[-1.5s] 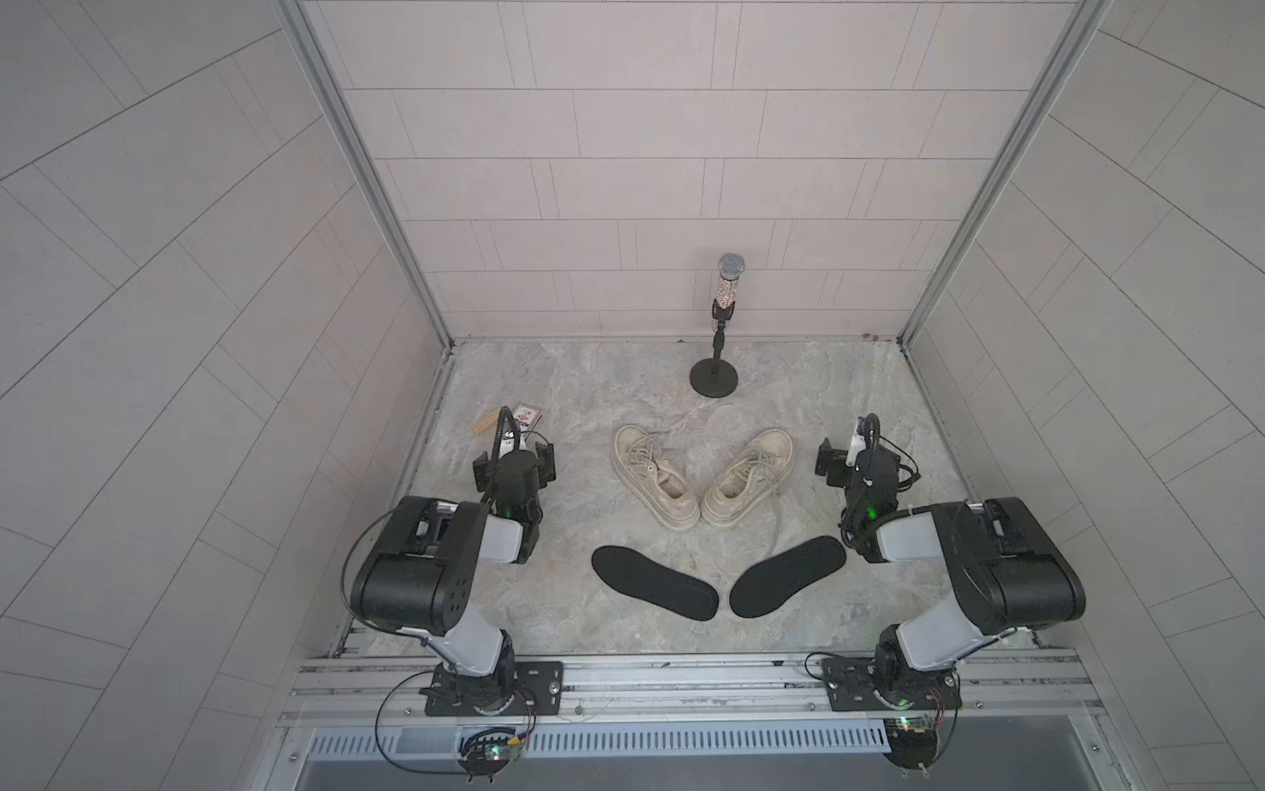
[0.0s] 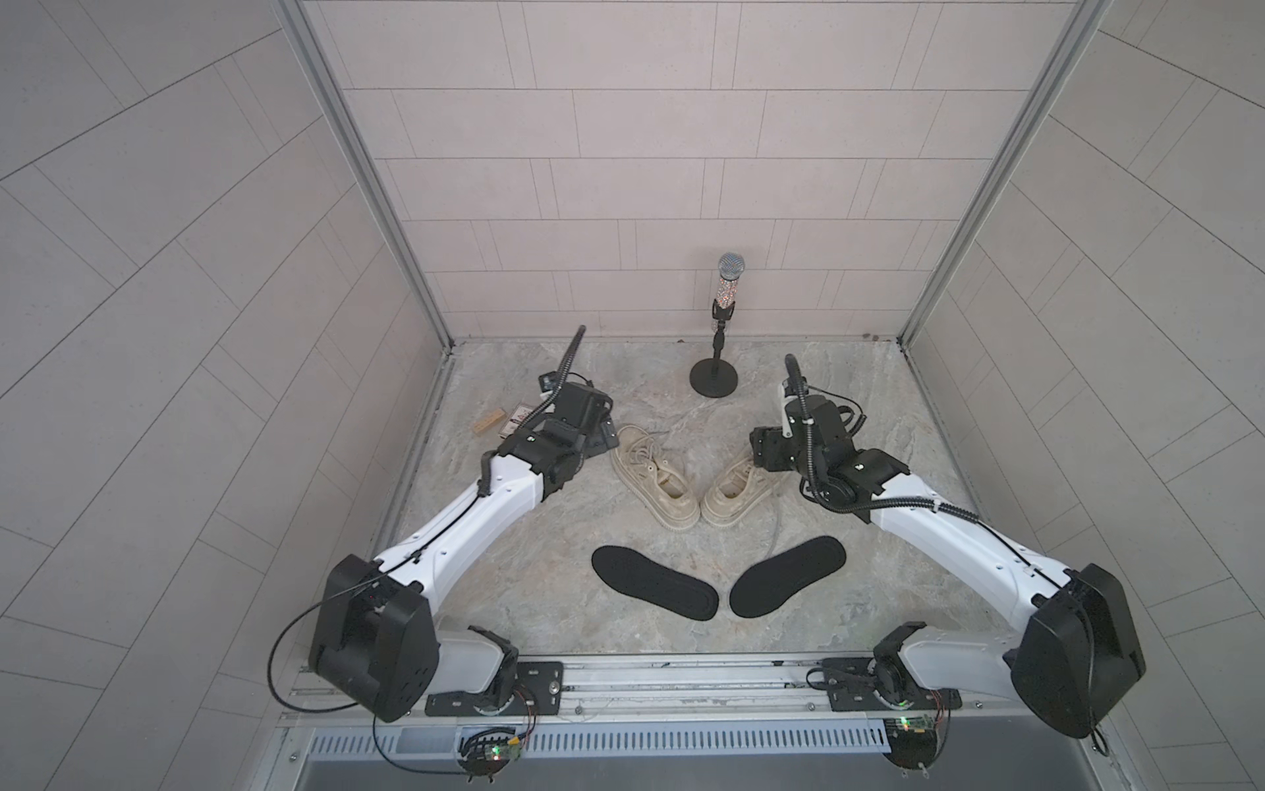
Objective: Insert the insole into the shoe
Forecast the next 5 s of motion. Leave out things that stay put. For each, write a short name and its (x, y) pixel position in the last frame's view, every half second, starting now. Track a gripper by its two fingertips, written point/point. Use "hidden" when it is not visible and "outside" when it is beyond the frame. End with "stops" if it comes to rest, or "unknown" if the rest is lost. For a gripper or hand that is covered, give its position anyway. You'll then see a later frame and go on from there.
left gripper: (585, 449)/(615, 441) (606, 469)/(635, 461) (626, 488)/(656, 481) (633, 501)/(658, 494) (631, 505)/(651, 501) (635, 501)/(652, 496) (639, 496)/(654, 491) (648, 494)/(661, 487) (660, 493)/(672, 485) (655, 486)/(666, 481) (646, 479)/(656, 476)
right gripper: (753, 457)/(779, 463) (725, 465)/(747, 473) (697, 473)/(716, 483) (675, 483)/(691, 494) (662, 491)/(676, 503) (669, 482)/(685, 495) (677, 474)/(694, 488) (690, 467)/(708, 482) (706, 462)/(726, 477) (700, 467)/(718, 482) (688, 474)/(703, 489)

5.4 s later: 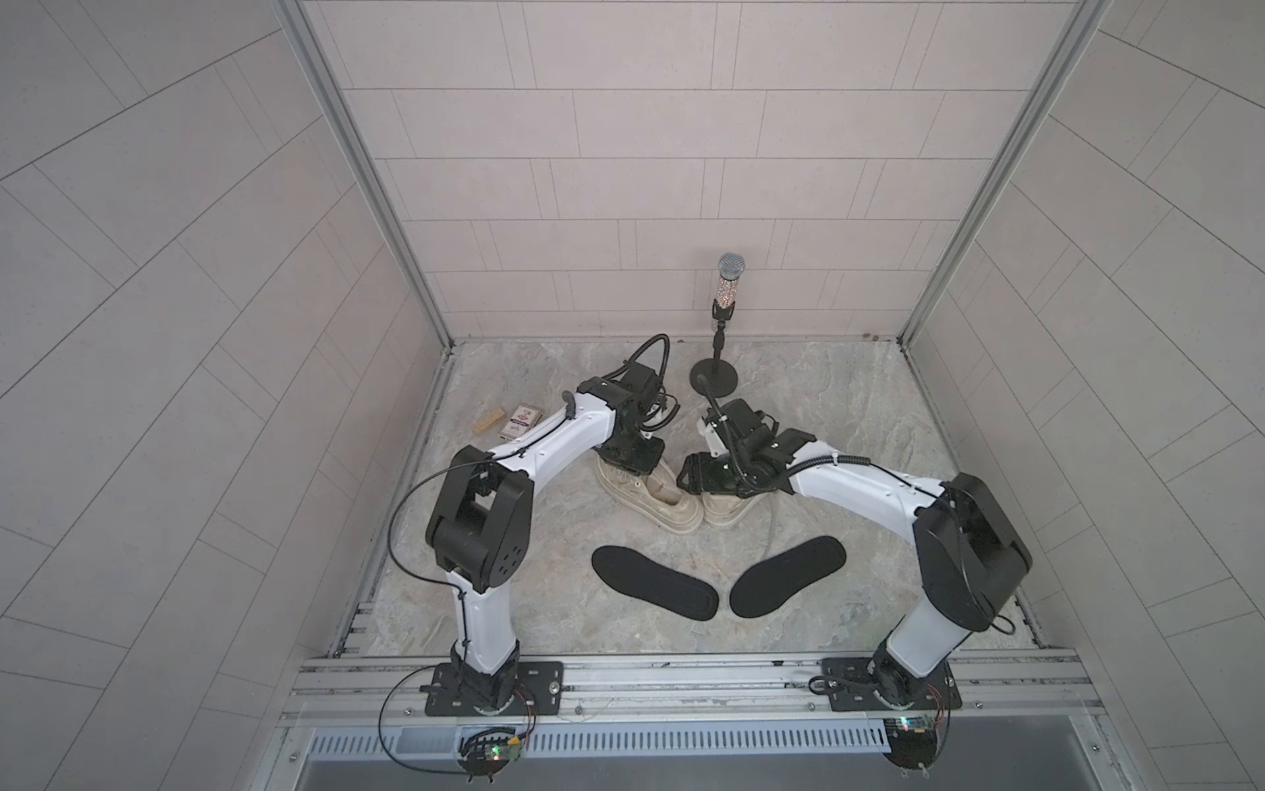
left gripper: (638, 473)/(648, 473) (640, 474)/(650, 473) (640, 473)/(650, 471) (640, 471)/(650, 469) (639, 467)/(649, 466) (637, 463)/(647, 463) (628, 454)/(639, 454) (622, 447)/(635, 447) (621, 443)/(636, 443) (619, 451)/(644, 449) (638, 471)/(664, 465)

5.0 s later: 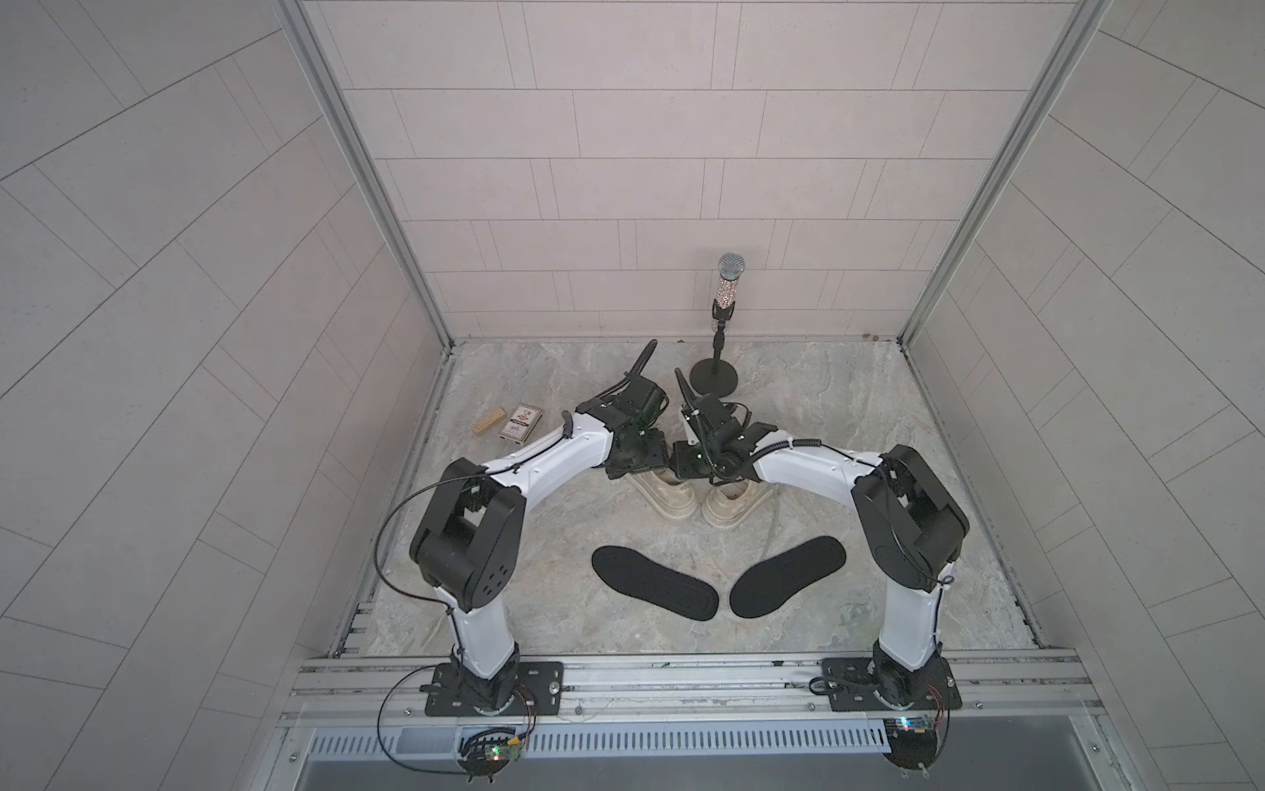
black insole: (654, 581) (654, 581) (654, 581) (654, 581) (654, 581) (654, 579) (653, 565) (661, 538) (666, 530) stops
left gripper: (638, 471)/(664, 465) (617, 473)/(642, 469) (615, 470)/(642, 466) (610, 460)/(642, 453) (574, 463)/(604, 451) (561, 481)/(594, 470) (570, 485)/(602, 476) (595, 489)/(618, 474) (614, 494)/(630, 474) stops
right gripper: (670, 469)/(680, 479) (668, 467)/(678, 479) (662, 467)/(675, 479) (668, 480)/(685, 495) (687, 552)/(710, 567) (675, 569)/(695, 586) (681, 567)/(694, 578) (692, 542)/(703, 554) (698, 530)/(710, 543) stops

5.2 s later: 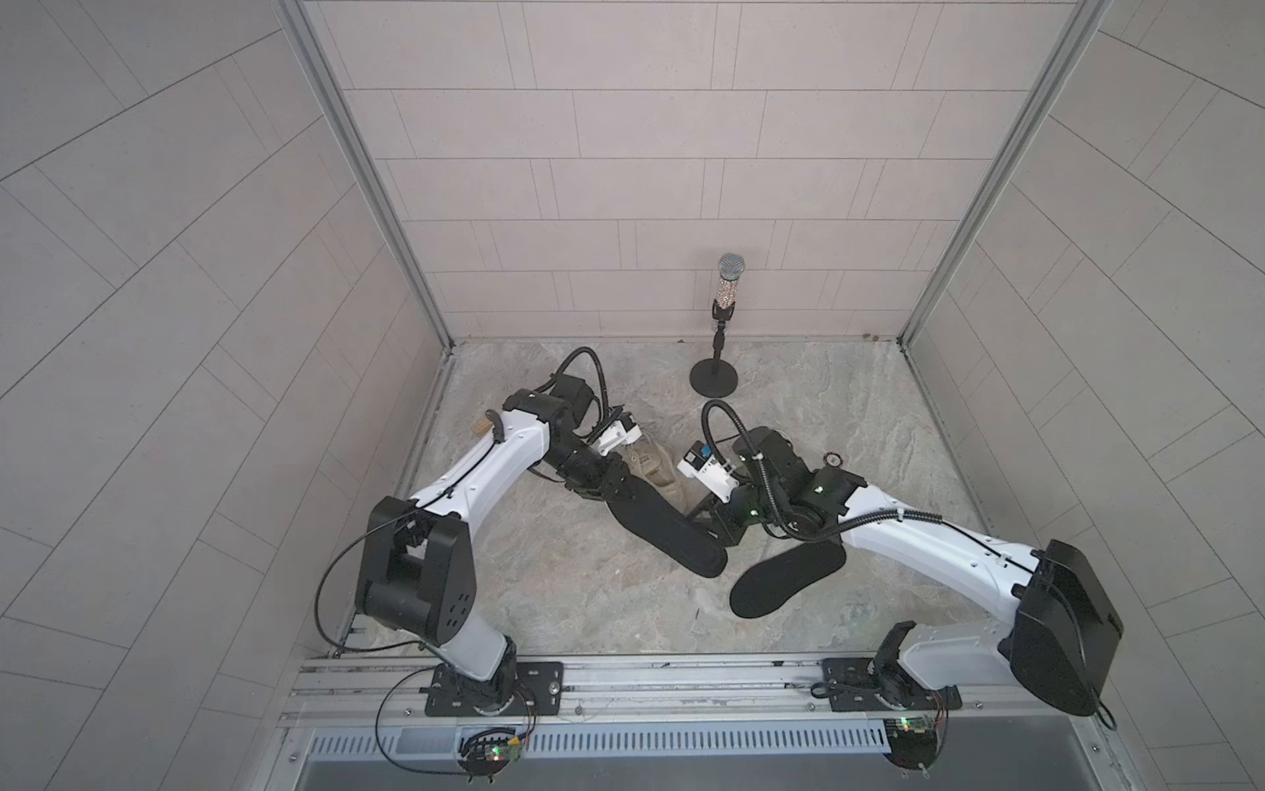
black insole: (664, 524) (652, 518) (680, 520) (680, 510) (678, 507) (676, 508) (699, 496) (724, 485) (749, 475) (749, 475) (743, 492)
left gripper: (619, 492)/(627, 484) (627, 492)/(632, 486) (654, 496)/(662, 488) (644, 481)/(652, 473) (644, 479)/(651, 471) (641, 479)/(650, 467) (645, 472)/(656, 447) (650, 476)/(666, 457) (654, 481)/(676, 467) (658, 481)/(671, 472) (646, 463)/(654, 460)
right gripper: (690, 520)/(708, 538) (676, 518)/(698, 534) (666, 502)/(694, 516) (660, 528)/(696, 552) (650, 532)/(691, 556) (660, 515)/(696, 535) (681, 501)/(700, 511) (706, 487)/(723, 494) (731, 473)/(745, 477) (731, 473)/(745, 477) (727, 490)/(740, 492)

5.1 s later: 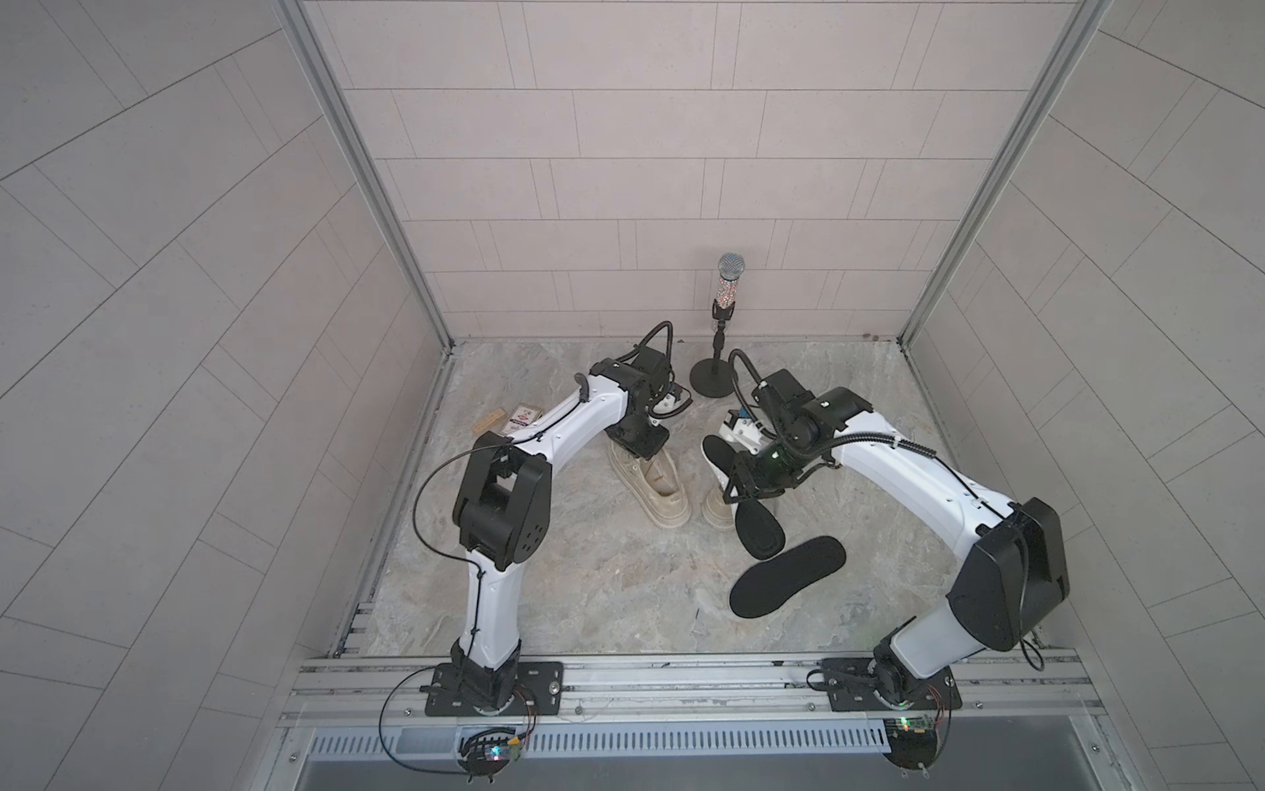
beige lace-up sneaker: (648, 475) (656, 487) (661, 482) (661, 483) (659, 485) (660, 489) (666, 494) stops
black insole: (741, 496) (716, 516) (707, 519) (707, 521) (709, 526) (711, 526) (715, 520) (721, 526) (727, 532) (714, 526) (706, 525)
right gripper: (725, 494)/(739, 496) (702, 516)/(714, 517) (693, 522)/(705, 520) (693, 524)/(705, 522) (695, 527)/(707, 525) (699, 526)/(711, 524) (708, 522)/(719, 520) (712, 528)/(723, 524) (719, 534)/(731, 530) (704, 529)/(715, 525) (698, 526)/(710, 522)

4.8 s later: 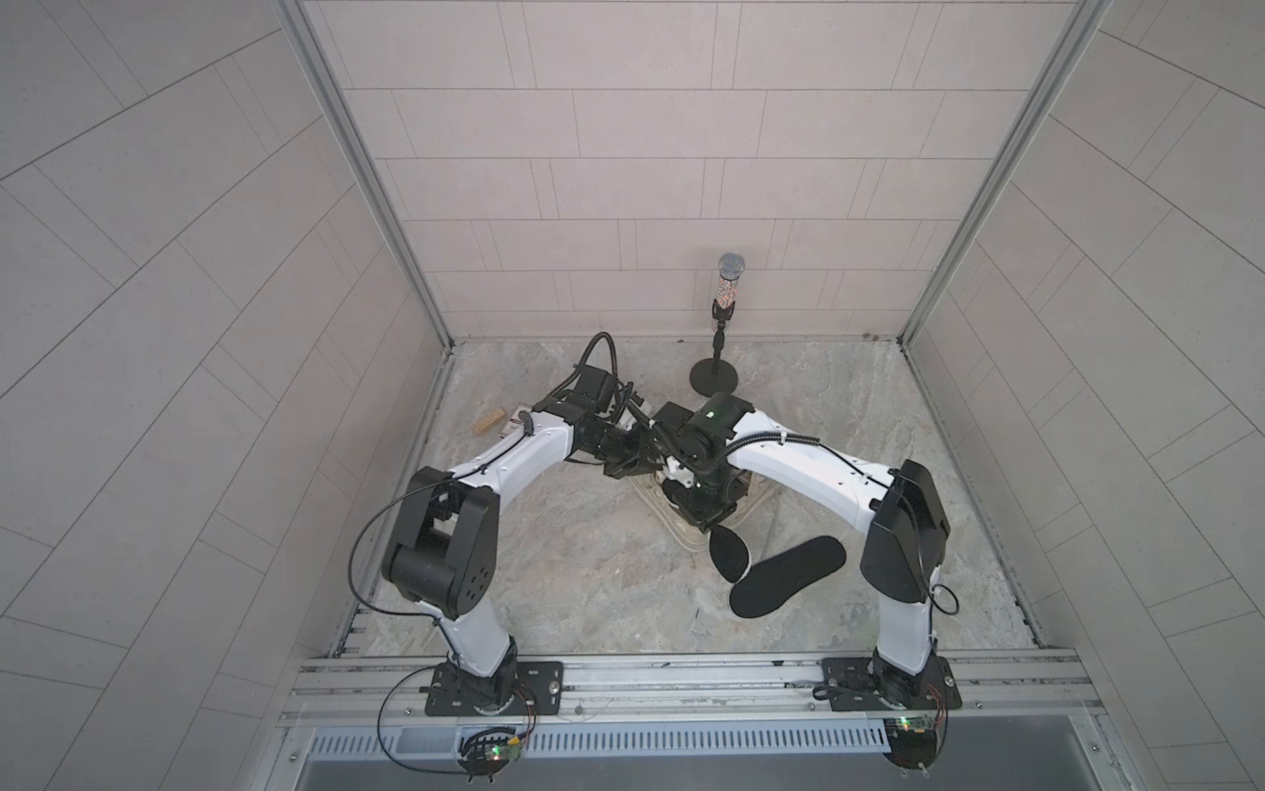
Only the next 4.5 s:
black insole: (708, 526) (704, 524) (700, 528) (698, 531) (699, 527) (702, 526) (694, 514) stops
right gripper: (698, 528)/(710, 524) (698, 524)/(710, 520) (696, 532)/(707, 527) (694, 537)/(706, 531) (695, 534)/(707, 529) (698, 534)/(710, 528) (684, 520)/(700, 514) (660, 520)/(688, 518) (679, 509)/(707, 515) (698, 499)/(726, 511)

